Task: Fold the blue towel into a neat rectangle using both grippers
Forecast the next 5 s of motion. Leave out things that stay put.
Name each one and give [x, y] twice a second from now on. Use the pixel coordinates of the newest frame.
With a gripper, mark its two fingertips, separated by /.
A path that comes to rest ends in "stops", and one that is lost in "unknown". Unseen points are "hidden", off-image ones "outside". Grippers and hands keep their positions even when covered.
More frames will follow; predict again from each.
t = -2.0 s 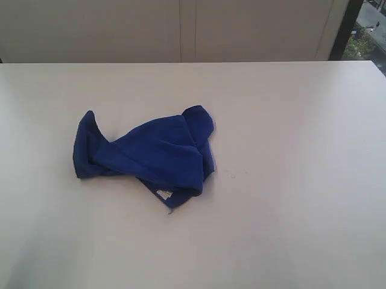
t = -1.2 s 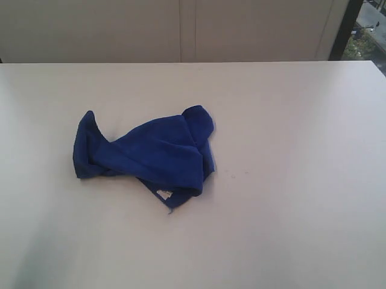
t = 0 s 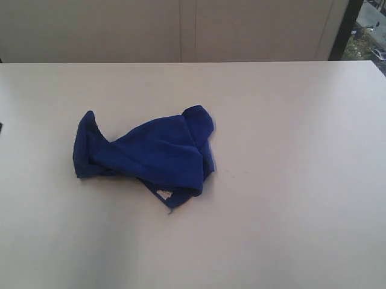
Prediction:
blue towel: [153, 154] [153, 154] [153, 154] [153, 154] [149, 149] [147, 150] [129, 138] [122, 132] [121, 129] stops
robot's left gripper: outside [67, 119]/[73, 118] [82, 119]/[99, 115] [90, 118]/[92, 117] [77, 99]/[79, 99] [54, 108]/[57, 108] [51, 47]/[54, 47] [46, 32]/[49, 32] [42, 23]/[45, 23] [44, 29]/[47, 29] [45, 30]/[48, 30]

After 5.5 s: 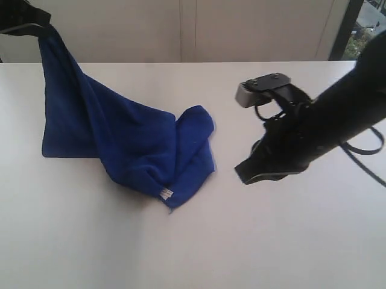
blue towel: [121, 128] [121, 128] [121, 128] [121, 128] [118, 128] [116, 129] [148, 129] [158, 129] [167, 126] [188, 128] [201, 148]
robot's left gripper: [45, 30]/[48, 30] [45, 30]/[48, 30] [45, 30]/[48, 30] [45, 30]/[48, 30] [45, 30]/[48, 30] [45, 30]/[48, 30] [45, 30]/[48, 30] [45, 30]/[48, 30] [46, 35]/[49, 35] outside outside
robot's right gripper: [243, 179]/[243, 179] [182, 193]/[183, 192] [164, 207]/[171, 190] [167, 211]/[172, 197] [178, 194]/[179, 194] [179, 127]/[180, 126] [262, 52]/[263, 52] [276, 52]/[277, 52] [283, 53]/[284, 52] [367, 31]/[368, 31] outside

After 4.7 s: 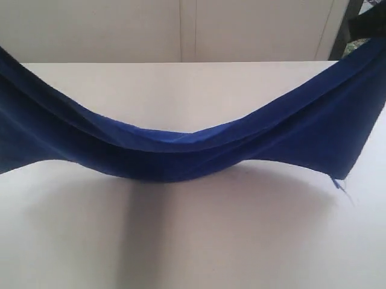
blue towel: [199, 129] [200, 160] [190, 195] [182, 198] [181, 183] [181, 175] stops
robot's left gripper: outside outside outside [28, 119]/[32, 119] [36, 111]/[39, 111] [35, 102]/[38, 101] [38, 108]/[41, 108] [38, 108]/[41, 107] [27, 102]/[52, 100] [23, 89]/[38, 90] [31, 147]/[33, 147]
robot's right gripper: outside outside outside [317, 112]/[318, 112] [321, 104]/[322, 104] [313, 102]/[314, 101] [313, 106]/[314, 106] [308, 109]/[313, 109] [310, 111]/[329, 110] [335, 98]/[339, 99] [315, 136]/[315, 136]

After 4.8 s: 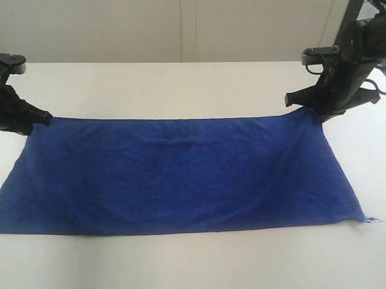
robot's left gripper: [29, 129]/[31, 129] [34, 168]/[37, 168] [33, 178]/[36, 178] [33, 178]/[35, 178] [19, 179]/[21, 179] [17, 211]/[20, 211] [19, 217]/[21, 217] stops
robot's right gripper: [318, 122]/[318, 122] [314, 138]/[314, 138] [317, 141]/[318, 141] [327, 140]/[327, 140] [348, 142]/[348, 142] [342, 189]/[342, 189] [343, 207]/[343, 207] [354, 214]/[354, 214] [366, 223]/[366, 223] [355, 199]/[355, 199] [345, 204]/[345, 204]

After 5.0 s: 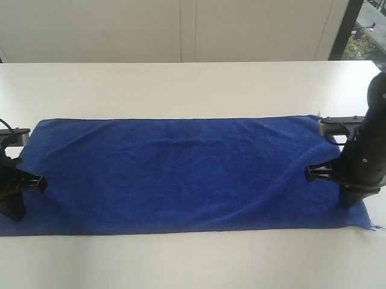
robot's left gripper: [20, 218]/[22, 218] [20, 218]/[22, 218] [20, 218]/[22, 218] [20, 218]/[22, 218] [20, 218]/[22, 218] [18, 217]/[21, 217] [17, 218]/[19, 218] [21, 203]/[24, 203] [6, 162]/[9, 162] outside outside
robot's right gripper: [345, 204]/[345, 204] [359, 221]/[360, 221] [339, 195]/[339, 195] [341, 209]/[341, 209] [344, 211]/[344, 211] [340, 197]/[340, 197] [339, 194]/[339, 194] [339, 180]/[339, 180] [343, 165]/[343, 165] [355, 161]/[356, 161] [332, 163]/[353, 164]

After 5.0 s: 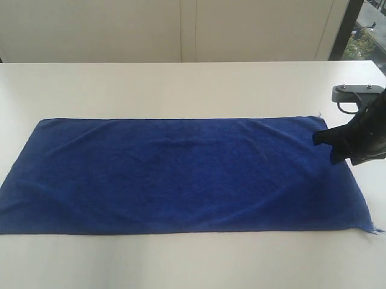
blue towel: [182, 177] [182, 177] [191, 177] [200, 177] [232, 177] [249, 175] [238, 172] [224, 170] [205, 168] [188, 165] [180, 166]
robot's right gripper: [332, 163]/[353, 164] [329, 161]/[349, 162] [329, 169]/[349, 169] [337, 171]/[339, 171] outside outside [372, 100]/[374, 99] [312, 92]/[313, 92] [268, 71]/[269, 71] [230, 60]/[231, 59] [187, 65]/[188, 64]

